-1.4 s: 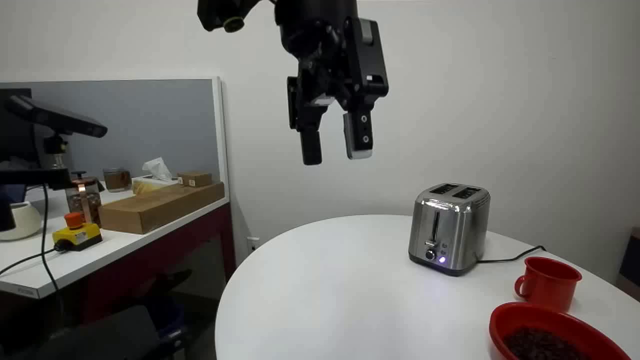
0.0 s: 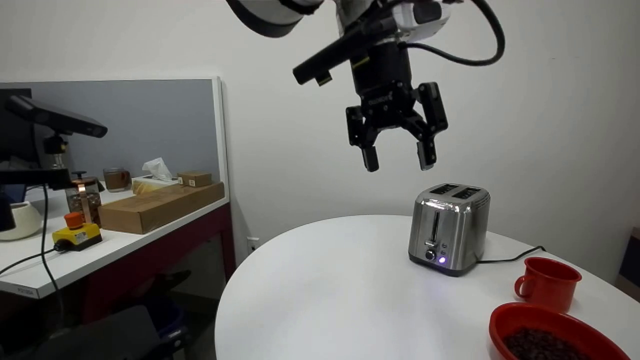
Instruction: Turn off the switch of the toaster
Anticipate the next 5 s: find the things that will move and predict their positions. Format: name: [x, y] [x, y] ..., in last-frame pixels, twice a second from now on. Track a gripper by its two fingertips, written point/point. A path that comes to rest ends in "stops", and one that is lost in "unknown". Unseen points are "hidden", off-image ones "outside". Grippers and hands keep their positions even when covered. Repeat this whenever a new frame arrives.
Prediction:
gripper: [427, 169]/[377, 172] [471, 204]/[418, 202] [499, 237]/[446, 231] [490, 255]/[442, 249] [490, 266]/[444, 259] [490, 267]/[446, 260] [483, 267]/[442, 260] [480, 271]/[441, 265] [478, 275]/[440, 268] [480, 272]/[442, 266] [484, 255]/[445, 251]

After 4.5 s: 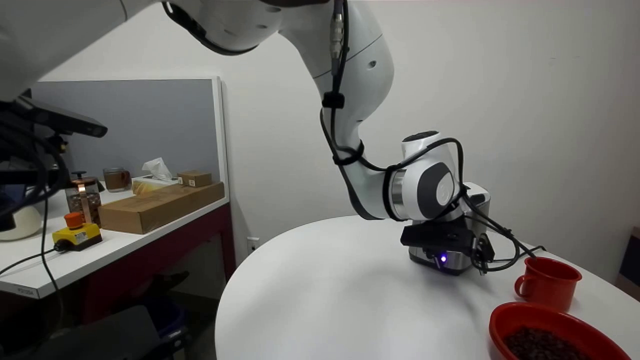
toaster lever: hidden [431, 243] hidden hidden hidden hidden hidden hidden hidden hidden [434, 220]
gripper: [480, 273]/[441, 267] [484, 256]/[445, 251] [482, 263]/[441, 257] [484, 274]/[443, 267] [475, 277]/[435, 270] [478, 271]/[439, 265] [481, 272]/[443, 264] [475, 282]/[437, 272] [471, 257]/[429, 247] [444, 247]/[400, 235] [383, 237]/[339, 223]

